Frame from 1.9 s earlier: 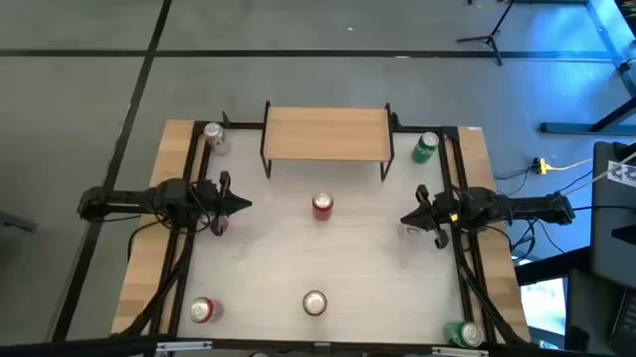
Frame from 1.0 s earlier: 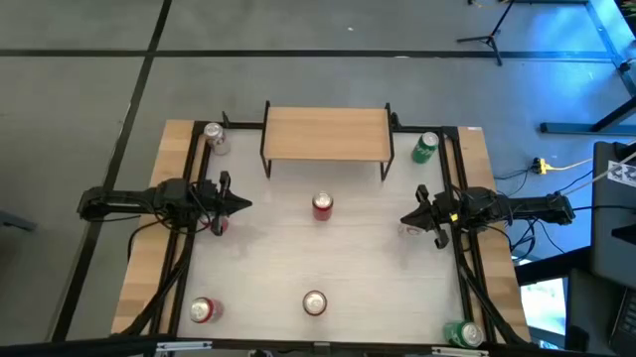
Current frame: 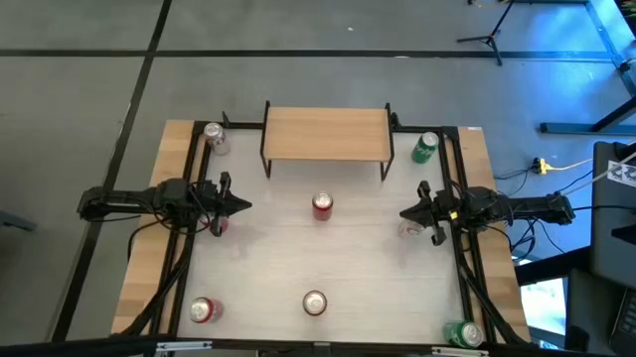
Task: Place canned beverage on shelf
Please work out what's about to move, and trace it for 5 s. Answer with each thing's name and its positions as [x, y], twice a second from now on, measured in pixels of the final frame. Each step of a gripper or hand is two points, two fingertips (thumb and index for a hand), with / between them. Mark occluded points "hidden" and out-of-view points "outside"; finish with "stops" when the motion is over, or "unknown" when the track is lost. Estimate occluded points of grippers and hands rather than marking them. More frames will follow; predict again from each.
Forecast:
robot's left gripper: [252, 206]/[252, 206] [252, 202]/[252, 202] [246, 193]/[246, 193] [249, 190]/[249, 190] [253, 190]/[253, 190] stops
robot's right gripper: [400, 215]/[399, 214] [400, 211]/[399, 210] [404, 200]/[403, 199] [402, 193]/[402, 192] [408, 196]/[408, 195] [417, 214]/[418, 214] [411, 221]/[413, 215] [410, 225]/[422, 209] [410, 221]/[423, 205] [411, 222]/[428, 209] [407, 228]/[424, 214]

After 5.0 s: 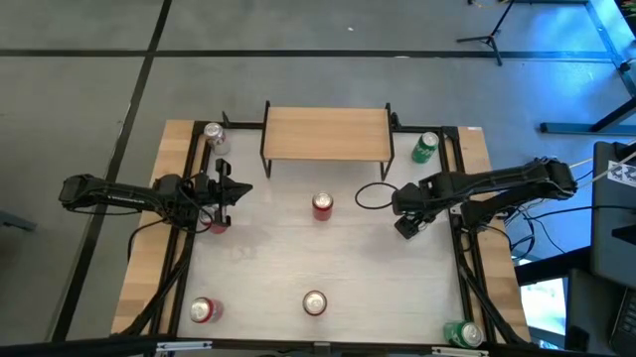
silver soda can: [412, 224] [412, 224] [411, 223] [395, 197] [380, 166] [374, 138] [379, 125] [381, 118] stops
robot's right gripper: [407, 228]/[424, 214] [408, 230]/[422, 219] [404, 230]/[416, 216] [397, 209]/[409, 196] [383, 165]/[396, 152] [371, 133]/[385, 122] [378, 123]/[393, 114] [380, 123]/[397, 112] [381, 122]/[398, 110] [388, 121]/[404, 106] [396, 120]/[411, 103]

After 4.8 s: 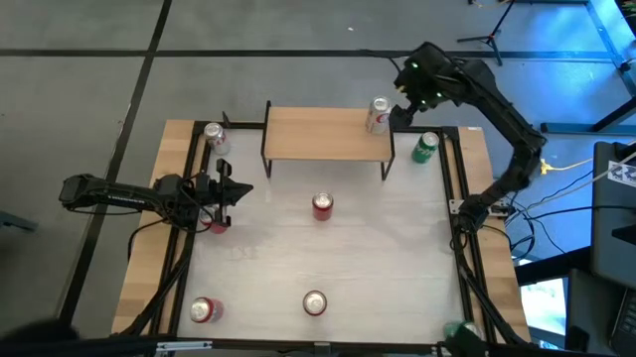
human hand on the left: outside [31, 62]/[45, 75] [58, 75]/[66, 87] [103, 97]/[100, 105] [209, 60]/[207, 69] [206, 79]/[202, 87] [202, 96]/[196, 104] [206, 96]/[200, 103] [205, 100]/[199, 106] [203, 103]/[198, 109] [197, 107]/[192, 113]
robot's right gripper: [393, 116]/[408, 100] [393, 126]/[408, 109] [382, 138]/[395, 122] [373, 127]/[388, 111] [366, 124]/[380, 108] [363, 117]/[378, 102] [360, 116]/[372, 104] [364, 103]/[382, 95] [367, 102]/[385, 100] [366, 103]/[387, 101] [365, 101]/[390, 97]

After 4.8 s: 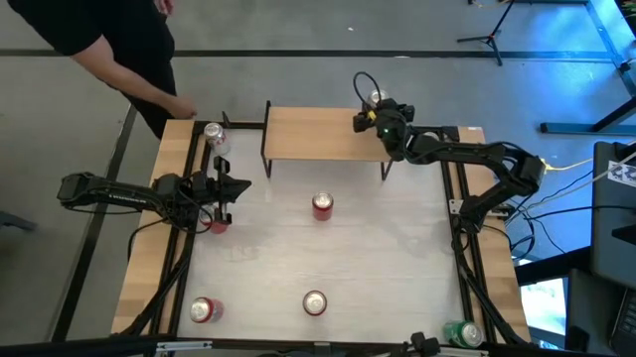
human hand on the left: [197, 111]/[192, 117] [196, 102]/[191, 108] [196, 92]/[191, 98] [177, 53]/[172, 60] outside outside outside outside outside outside outside
robot's right gripper: [365, 103]/[389, 99] [367, 99]/[392, 91] [384, 129]/[403, 110] [391, 144]/[407, 124] [383, 122]/[402, 103] [371, 102]/[391, 87] [372, 105]/[390, 88] [371, 101]/[392, 87] [366, 111]/[384, 97] [369, 107]/[384, 97] [374, 102]/[392, 99]

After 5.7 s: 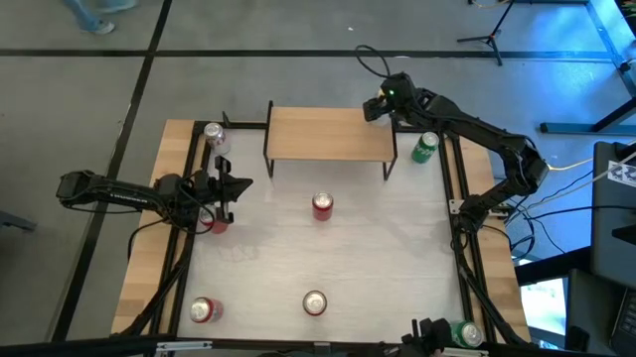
robot's right gripper: [372, 102]/[393, 98] [370, 101]/[392, 93] [393, 117]/[414, 102] [398, 109]/[420, 96] [389, 115]/[409, 101] [380, 121]/[398, 106] [375, 125]/[390, 109] [371, 133]/[384, 116] [375, 122]/[391, 105] [368, 133]/[380, 115] [380, 100]/[400, 90]

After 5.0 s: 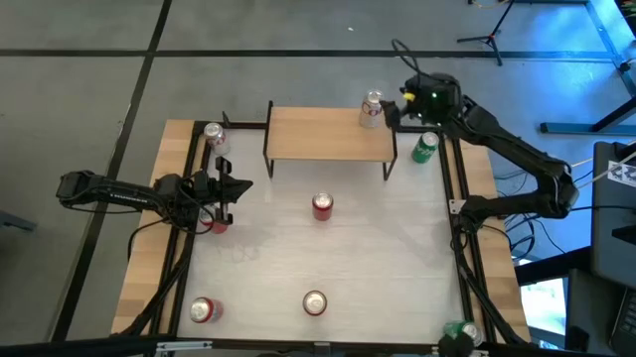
robot's left gripper: [253, 183]/[253, 183] [253, 183]/[253, 183] [266, 183]/[266, 183] [265, 146]/[265, 146] [236, 118]/[243, 123] [219, 107]/[235, 114] [219, 105]/[237, 113] [218, 104]/[243, 115] [213, 115]/[236, 123] [207, 125]/[231, 130] [204, 127]/[228, 132]
robot's right gripper: [380, 100]/[400, 90] [368, 102]/[387, 90] [364, 172]/[371, 147] [361, 218]/[361, 191] [360, 222]/[359, 194] stops

